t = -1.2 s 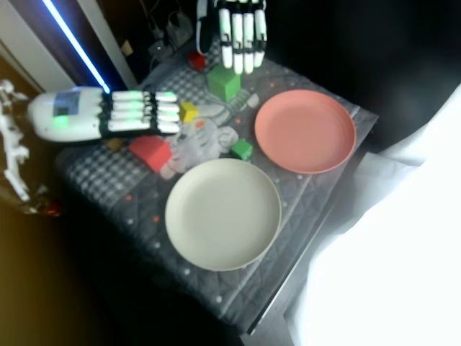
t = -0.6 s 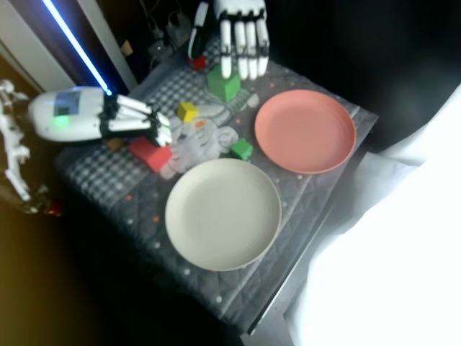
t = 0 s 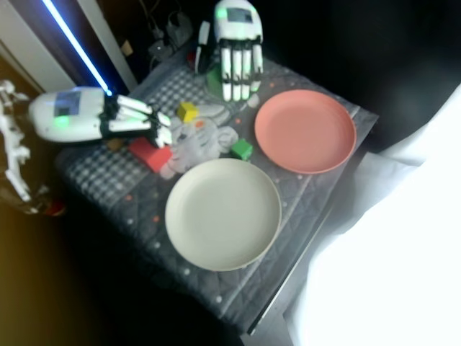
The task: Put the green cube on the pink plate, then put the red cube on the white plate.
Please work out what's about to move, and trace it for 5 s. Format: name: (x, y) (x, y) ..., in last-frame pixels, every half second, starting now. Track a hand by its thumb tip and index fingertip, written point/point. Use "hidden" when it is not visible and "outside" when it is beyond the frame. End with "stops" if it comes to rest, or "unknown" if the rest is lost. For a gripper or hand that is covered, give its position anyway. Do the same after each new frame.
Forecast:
large green cube: (224, 82) (246, 79) (268, 77) (282, 89) (291, 112) (284, 124) stops
large red cube: (151, 151) (151, 151) (151, 151) (151, 151) (151, 151) (151, 151) (151, 151) (151, 151) (150, 152) (158, 145) (190, 169)
left robot hand: (135, 123)/(169, 122) (138, 123)/(172, 121) (140, 123)/(174, 120) (139, 123)/(171, 120) (135, 124)/(165, 120) (135, 124)/(170, 119) (137, 128)/(171, 124) (144, 137)/(179, 139) (143, 140)/(174, 139) (148, 130)/(176, 128) (180, 155)/(213, 152)
right robot hand: (198, 73)/(228, 100) (223, 75)/(255, 95) (248, 78)/(282, 91) (263, 91)/(298, 103) (272, 111)/(305, 128) (250, 98)/(326, 110) (228, 43)/(301, 34) (219, 30)/(277, 9) (221, 24)/(277, 7) (229, 22)/(279, 4) (229, 16)/(280, 2)

